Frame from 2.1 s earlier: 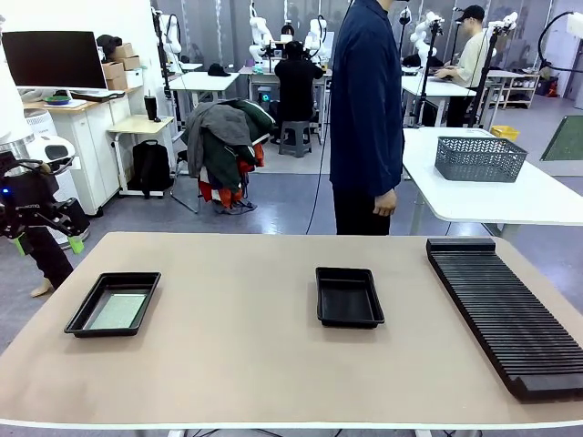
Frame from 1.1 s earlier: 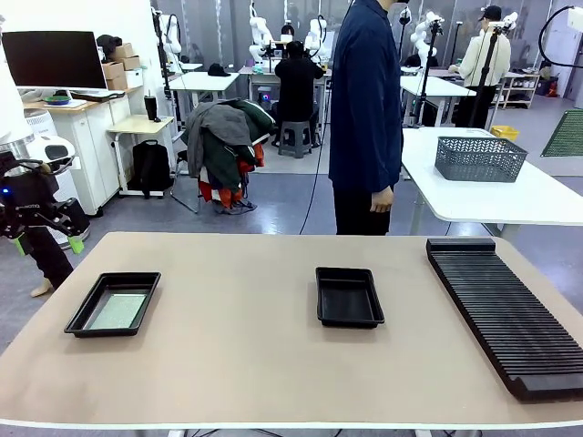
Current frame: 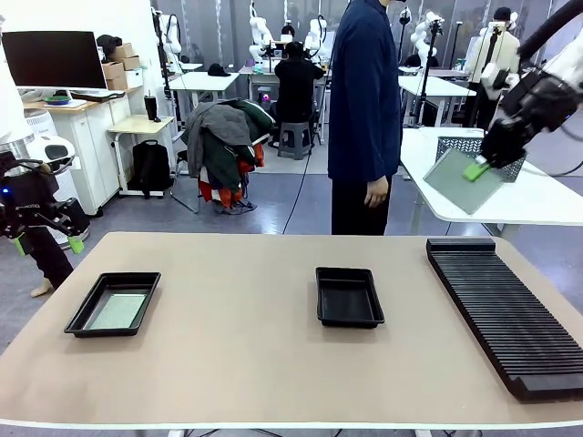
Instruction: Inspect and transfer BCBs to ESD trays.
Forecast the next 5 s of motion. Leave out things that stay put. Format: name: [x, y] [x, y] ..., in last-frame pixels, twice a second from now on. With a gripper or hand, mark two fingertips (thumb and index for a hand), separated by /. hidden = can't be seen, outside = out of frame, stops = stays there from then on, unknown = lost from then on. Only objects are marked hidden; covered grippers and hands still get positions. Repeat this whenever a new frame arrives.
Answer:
green circuit board: [464, 180] [413, 214] [369, 244] [347, 267] [343, 282] [341, 289] [340, 292] [340, 293] [344, 295] [347, 295] [349, 302]
human hand: [383, 200]/[375, 206] [383, 197]/[376, 202] [383, 196]/[376, 201] [383, 198]/[375, 203] [385, 202]/[378, 207] [387, 208]/[380, 211] [390, 212]/[383, 215] [392, 215]/[386, 218] [391, 212]/[384, 216] [387, 206]/[379, 209] [383, 199]/[376, 203]
robot's right gripper: [473, 177]/[472, 176] [414, 214]/[413, 213] [370, 244]/[369, 244] [350, 268]/[349, 267] [346, 282]/[346, 281] [345, 289]/[344, 289] [341, 293]/[341, 292] [342, 293]/[341, 292] [349, 296]/[341, 288] [358, 294]/[342, 280] [375, 288]/[345, 273]

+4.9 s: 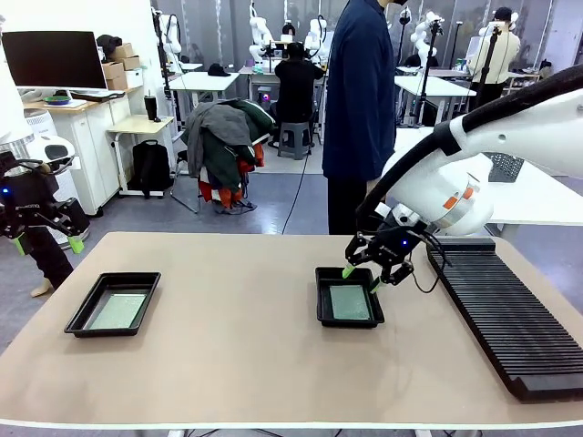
human hand: [383, 199]/[375, 204] [384, 196]/[377, 200] [386, 197]/[379, 201] [385, 199]/[378, 204] [388, 204]/[380, 208] [390, 209]/[383, 212] [392, 211]/[385, 215] stops
robot's left gripper: [78, 252]/[30, 253] [78, 252]/[30, 253] [78, 252]/[30, 253] [78, 252]/[30, 253] [78, 252]/[30, 253] [78, 252]/[30, 253] [78, 252]/[30, 253] [105, 241]/[57, 241] [193, 222]/[144, 220] [274, 226]/[229, 227] [309, 245]/[268, 247]
robot's right gripper: [370, 291]/[344, 275] [396, 277]/[358, 265] [402, 267]/[361, 261] [403, 267]/[361, 261] [403, 267]/[361, 261] [403, 267]/[361, 261] [403, 267]/[361, 261] [409, 268]/[369, 257] [451, 277]/[416, 259] [473, 282]/[441, 262] [467, 282]/[435, 263]

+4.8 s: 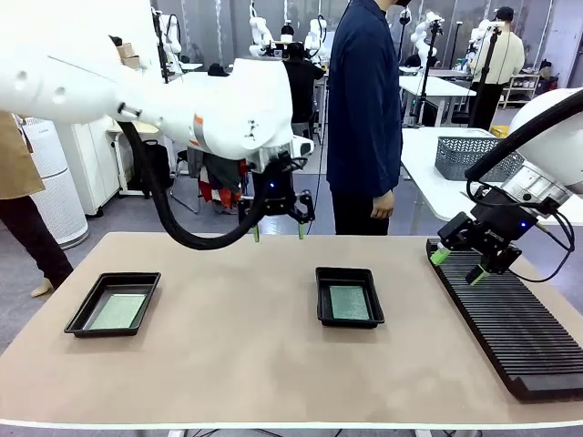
human hand: [391, 215]/[383, 218] [389, 214]/[382, 217] [389, 209]/[382, 213] [390, 201]/[383, 205] [391, 197]/[384, 201] [392, 194]/[386, 197] [389, 194]/[380, 199] stops
robot's left gripper: [299, 237]/[256, 238] [323, 258]/[283, 259] [336, 278]/[296, 277] [337, 289]/[298, 287] [337, 296]/[301, 294] [333, 298]/[305, 296] [327, 298]/[309, 297] [322, 298]/[314, 297] stops

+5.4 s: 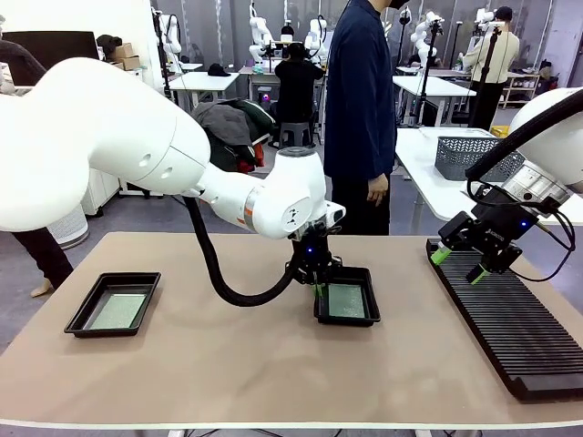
green circuit board: [345, 300] [339, 301] [326, 295] [283, 296] [236, 303] [215, 305] [206, 308] [203, 310] stops
black plastic tray: [345, 296] [338, 296] [324, 290] [280, 290] [232, 297] [210, 300] [201, 303] [197, 304] stops
human hand: [384, 196]/[377, 204] [385, 198]/[378, 201] [387, 198]/[380, 202] [389, 200]/[382, 204] [387, 207]/[380, 211] [388, 210]/[380, 214] [389, 212]/[381, 215] [390, 212]/[384, 215] [393, 212]/[387, 215] [393, 212]/[385, 216] [390, 206]/[382, 210]
robot's left gripper: [319, 295]/[318, 295] [314, 294]/[312, 294] [300, 288]/[298, 288] [257, 288]/[256, 288] [210, 293]/[208, 294] [184, 298]/[183, 299] [178, 302]/[176, 302] [174, 307]/[172, 307] [172, 308]/[171, 308] [174, 307]/[172, 308] [185, 297]/[166, 300]

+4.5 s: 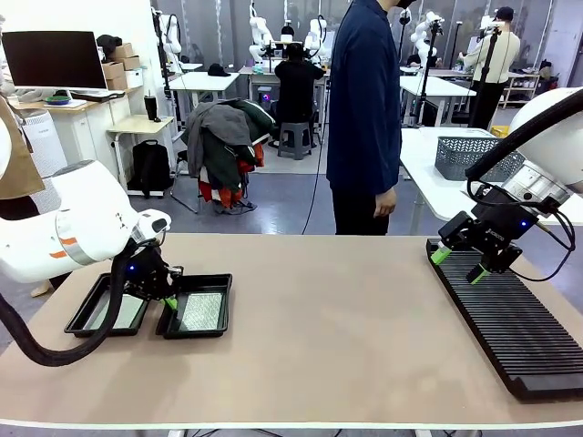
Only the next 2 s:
human hand: [393, 212]/[385, 216] [390, 206]/[382, 210] [389, 201]/[382, 205] [390, 196]/[383, 200] [391, 194]/[384, 198]
robot's left gripper: [174, 307]/[172, 308] [185, 297]/[166, 300] [172, 288]/[137, 289] [162, 266]/[114, 264] [164, 258]/[115, 256]

